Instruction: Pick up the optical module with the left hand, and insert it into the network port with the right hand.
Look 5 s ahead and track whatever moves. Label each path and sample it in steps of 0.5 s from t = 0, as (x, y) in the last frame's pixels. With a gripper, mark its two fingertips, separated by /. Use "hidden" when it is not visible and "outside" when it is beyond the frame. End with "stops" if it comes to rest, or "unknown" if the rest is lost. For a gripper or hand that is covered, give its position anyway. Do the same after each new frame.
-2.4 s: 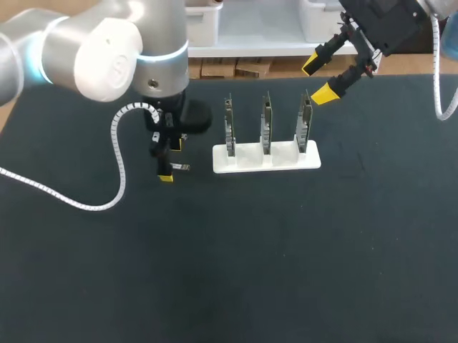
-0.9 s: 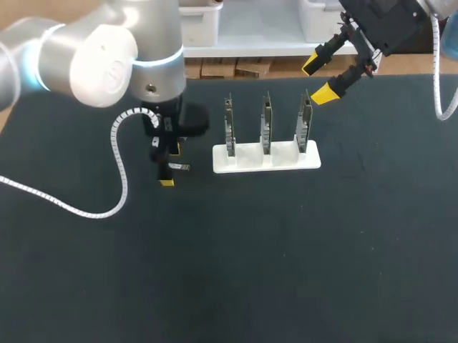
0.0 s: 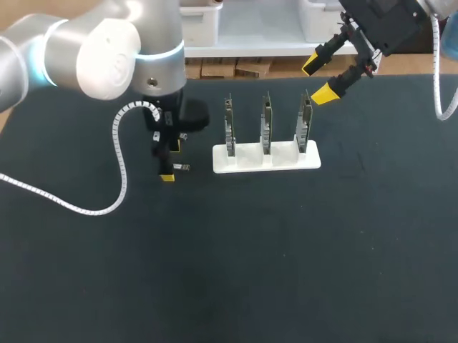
silver optical module: (176, 166) (176, 167) (176, 168) (176, 168) (176, 168) (176, 168) (176, 168) (176, 168) (177, 167) (179, 160) (182, 144)
robot's left gripper: (175, 151)/(169, 178) (173, 153)/(168, 179) (173, 163)/(170, 176) (171, 168)/(170, 170) (171, 151)/(166, 173) (173, 152)/(168, 178) (171, 153)/(165, 179) (171, 156)/(166, 179) (169, 162)/(167, 171) (169, 164)/(169, 168) (173, 145)/(173, 149)

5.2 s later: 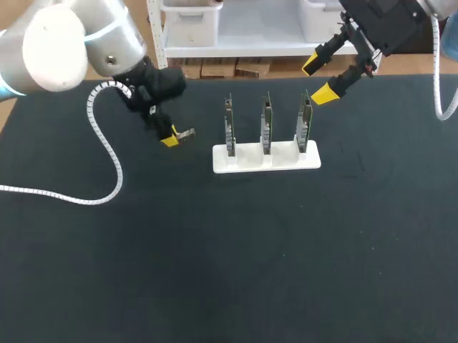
silver optical module: (182, 136) (180, 113) (176, 100) (173, 99) (176, 80) (189, 61) (212, 73) (229, 83) (231, 81) (238, 78) (257, 79)
robot's left gripper: (174, 139)/(173, 143) (180, 119)/(180, 123) (167, 105)/(167, 109) (166, 107)/(166, 111) (171, 75)/(171, 79) (187, 65)/(187, 70) (207, 81)/(207, 86) (226, 88)/(225, 93) (226, 86)/(226, 92) (234, 80)/(233, 85) (252, 85)/(252, 90)

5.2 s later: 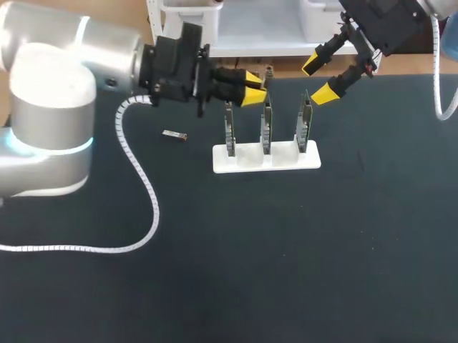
silver optical module: (267, 80) (274, 82) (280, 80) (281, 77) stops
robot's left gripper: (264, 88)/(264, 94) (273, 90)/(274, 95) (278, 84)/(278, 89) (281, 82)/(282, 87) (277, 87)/(277, 92) (276, 85)/(277, 90) (280, 87)/(280, 91) stops
robot's right gripper: (315, 99)/(306, 72) (315, 99)/(306, 72) (315, 99)/(306, 72) (315, 99)/(306, 72) (315, 99)/(306, 72) (315, 99)/(306, 72) (315, 99)/(306, 72) (312, 92)/(302, 64) (296, 93)/(289, 62) (296, 94)/(288, 61) (292, 92)/(282, 59)

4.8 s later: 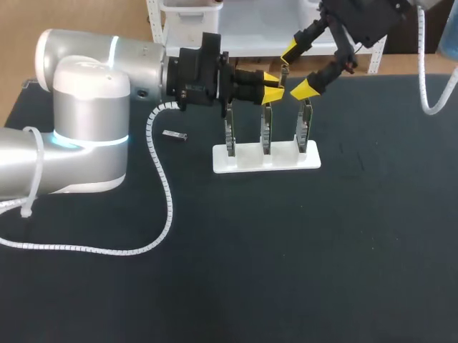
robot's left gripper: (281, 86)/(281, 91) (281, 86)/(281, 91) (281, 86)/(281, 91) (281, 86)/(281, 91) (281, 86)/(281, 91) (281, 86)/(281, 91) (281, 86)/(281, 91) (281, 86)/(281, 91) (281, 86)/(281, 91) (281, 87)/(282, 92) (280, 74)/(282, 104)
robot's right gripper: (295, 93)/(286, 60) (288, 89)/(278, 58) (289, 87)/(278, 56) (288, 86)/(278, 56) (290, 89)/(280, 59) (289, 88)/(279, 58) (288, 89)/(278, 60) (288, 89)/(278, 60) (284, 79)/(281, 69) stops

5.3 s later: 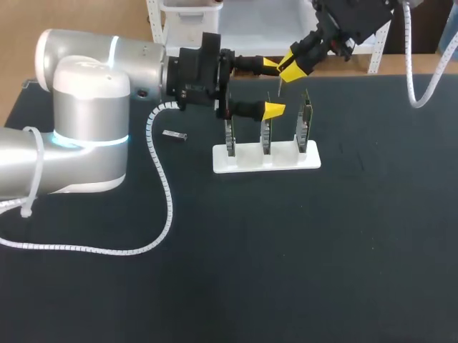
silver optical module: (283, 82) (283, 82) (283, 82) (284, 83) (285, 85) (272, 84) (274, 92) stops
robot's left gripper: (280, 71)/(282, 107) (267, 61)/(270, 97) (247, 65)/(248, 99) (241, 61)/(240, 94) stops
robot's right gripper: (283, 76)/(282, 71) (283, 76)/(282, 71) (283, 76)/(282, 71) (283, 76)/(282, 71) (285, 78)/(283, 74) (271, 77)/(269, 73) (275, 83)/(272, 79) (275, 91)/(273, 87) (273, 85)/(271, 81) stops

